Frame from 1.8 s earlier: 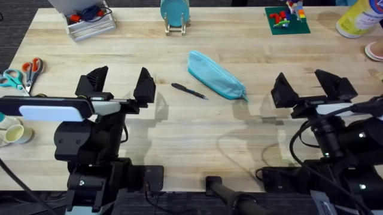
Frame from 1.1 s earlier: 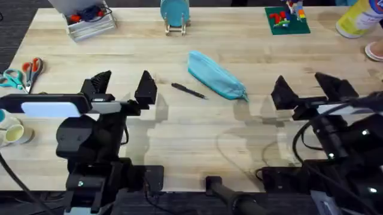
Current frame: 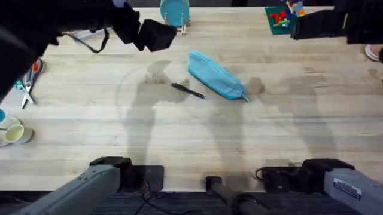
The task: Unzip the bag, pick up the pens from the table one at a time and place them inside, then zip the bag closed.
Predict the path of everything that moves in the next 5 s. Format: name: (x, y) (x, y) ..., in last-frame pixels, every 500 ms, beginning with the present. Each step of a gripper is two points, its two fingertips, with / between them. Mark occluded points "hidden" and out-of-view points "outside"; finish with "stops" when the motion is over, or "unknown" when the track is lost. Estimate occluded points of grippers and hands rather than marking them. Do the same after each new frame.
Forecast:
robot's left gripper: outside/(174, 26) (173, 14)/(184, 45) (176, 15)/(185, 47) (188, 30)/(192, 58) (195, 44)/(198, 68) (196, 46)/(198, 69) (196, 57)/(196, 57) stops
robot's right gripper: (295, 33)/(331, 33) (294, 34)/(330, 34) (294, 33)/(329, 34) (294, 34)/(329, 34) (294, 33)/(329, 34) (294, 33)/(329, 34) (294, 33)/(329, 34) (281, 44)/(309, 54) (270, 82)/(298, 87) (274, 79)/(304, 85) (323, 80)/(362, 83)

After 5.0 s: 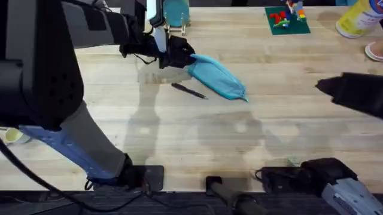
robot's right gripper: (323, 80)/(362, 83) (315, 80)/(351, 82) (273, 83)/(295, 93) (258, 96)/(281, 100) (272, 83)/(300, 87) (257, 106)/(282, 89) (254, 115)/(275, 92) (250, 123)/(268, 100) (244, 112)/(262, 92) (242, 108)/(259, 90) (240, 107)/(257, 90)

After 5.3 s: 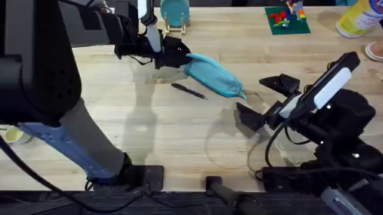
robot's right gripper: (239, 103)/(259, 84) (240, 100)/(261, 83) (243, 95)/(265, 87) (237, 85)/(258, 80) (228, 101)/(246, 89) (226, 96)/(244, 82) (227, 100)/(244, 86) (234, 94)/(239, 90) (237, 92)/(237, 92) (241, 88)/(241, 88) (241, 77)/(241, 77)

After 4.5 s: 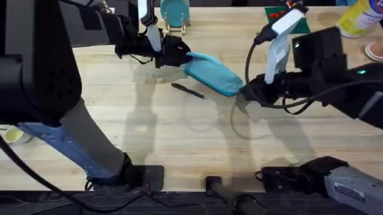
teal zippered pencil bag: (213, 74) (212, 72) (210, 69) (209, 67) (209, 64) (210, 62) (208, 57) stops
robot's right gripper: (241, 88)/(241, 88) (241, 77)/(241, 77) (232, 69)/(232, 69) (227, 64)/(227, 64) (243, 57)/(243, 57) (233, 50)/(233, 50) (211, 48)/(211, 48) (183, 54)/(183, 54) (178, 44)/(180, 42) (196, 42)/(215, 24) (217, 27)/(244, 10)

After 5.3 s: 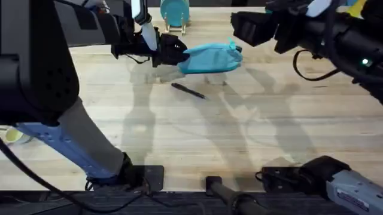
robot's right gripper: (235, 13)/(267, 5) (239, 27)/(269, 25) (238, 2)/(273, 5) (236, 5)/(270, 8) (226, 31)/(256, 31) (221, 40)/(247, 41) (224, 40)/(243, 41) (234, 41)/(234, 41) (230, 39)/(231, 39) (211, 37)/(211, 37) (195, 37)/(195, 37)

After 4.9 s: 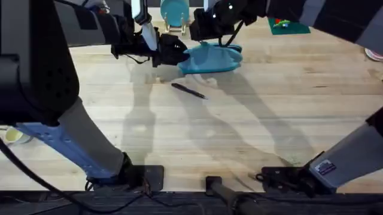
robot's left gripper: (190, 53)/(190, 54) (190, 53)/(190, 54) (190, 53)/(190, 54) (190, 54)/(190, 54) (190, 54)/(190, 54) (191, 48)/(192, 59) (192, 42)/(195, 66) (189, 42)/(195, 63) (172, 28)/(185, 53) (166, 45)/(180, 69) (166, 44)/(180, 68)
robot's right gripper: (197, 37)/(197, 37) (185, 36)/(186, 36) (166, 41)/(167, 41) (175, 43)/(175, 43) (195, 9)/outside (202, 7)/outside (202, 8)/outside (217, 16)/outside (228, 20)/(259, 4) (212, 30)/(234, 10) (215, 18)/outside

